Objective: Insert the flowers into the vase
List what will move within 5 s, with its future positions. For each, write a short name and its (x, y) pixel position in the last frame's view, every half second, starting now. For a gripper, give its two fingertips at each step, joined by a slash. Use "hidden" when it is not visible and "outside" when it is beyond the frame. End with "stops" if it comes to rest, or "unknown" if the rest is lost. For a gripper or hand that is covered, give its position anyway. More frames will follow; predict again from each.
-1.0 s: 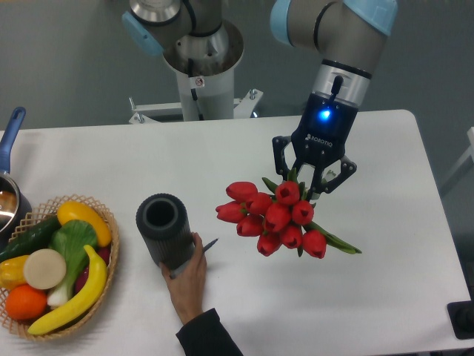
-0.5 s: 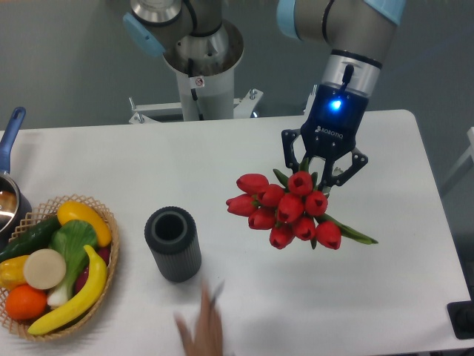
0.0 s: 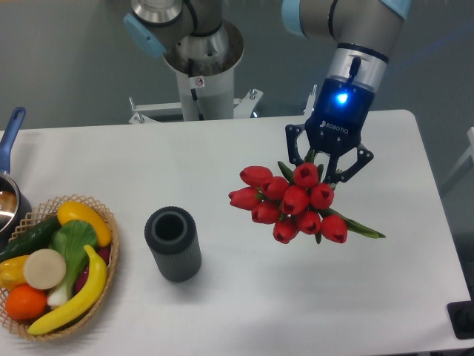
red tulip bouquet: (298, 202) (286, 205) (201, 189) (143, 161) (119, 151) (118, 151) (117, 152) (131, 168) (146, 187) (157, 201) (159, 208)
gripper: (319, 202)/(299, 194) (313, 203)/(293, 195) (232, 209)/(215, 195) (172, 200)/(158, 183) (129, 192)/(118, 173) (130, 189)/(119, 171) (135, 192)/(125, 174) (139, 201)/(128, 183) (163, 217)/(152, 199) (168, 227)/(157, 210) (169, 231)/(158, 214)

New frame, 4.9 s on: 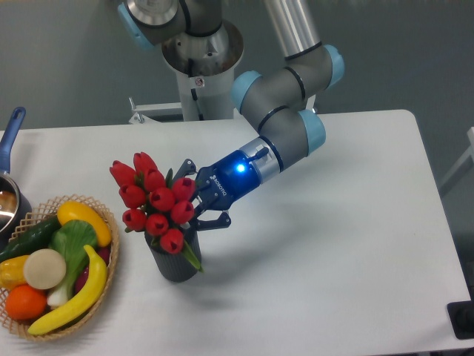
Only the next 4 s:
red tulip bouquet: (159, 208) (164, 212) (170, 217) (173, 217) stops
gripper: (169, 230)/(158, 213) (171, 236)/(160, 218) (172, 237)/(159, 216) (181, 240)/(159, 208) (187, 241)/(160, 202) (205, 233)/(176, 198) (267, 216)/(230, 188) (362, 164)/(318, 151) (379, 117)/(341, 103)

